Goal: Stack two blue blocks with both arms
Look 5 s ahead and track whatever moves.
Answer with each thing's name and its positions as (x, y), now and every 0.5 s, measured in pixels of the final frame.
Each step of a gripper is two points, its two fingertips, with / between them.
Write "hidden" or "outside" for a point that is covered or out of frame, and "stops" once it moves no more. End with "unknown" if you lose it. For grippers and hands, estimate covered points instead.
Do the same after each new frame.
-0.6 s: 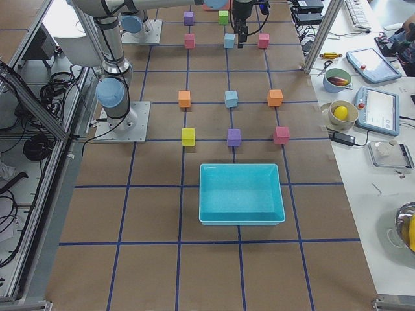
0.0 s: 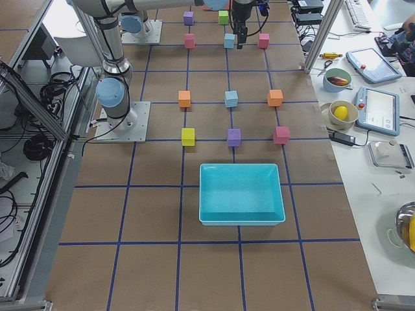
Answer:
light blue block: (231, 98) (231, 98) (231, 98) (232, 98) (240, 88) (256, 72) (263, 66) stops
left gripper: (240, 49)/(240, 44) (237, 77)/(237, 70) (233, 98)/(233, 91) (232, 102)/(232, 95) (239, 91)/(240, 84) (255, 74)/(255, 68) (261, 65)/(262, 59) (262, 62)/(262, 55) (258, 59)/(258, 53) (243, 59)/(243, 53) (228, 60)/(228, 54)

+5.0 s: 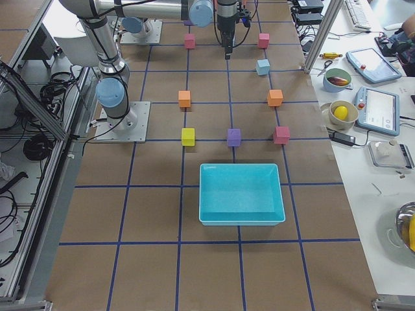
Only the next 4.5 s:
left gripper: (228, 60)/(228, 54) (230, 56)/(230, 50) (232, 51)/(232, 46) stops
right gripper: (229, 43)/(229, 38) (242, 46)/(241, 41) (255, 50)/(254, 44) (266, 53)/(265, 48) (267, 57)/(265, 51) (267, 59)/(266, 53) (268, 56)/(266, 50) (268, 54)/(267, 47) outside outside

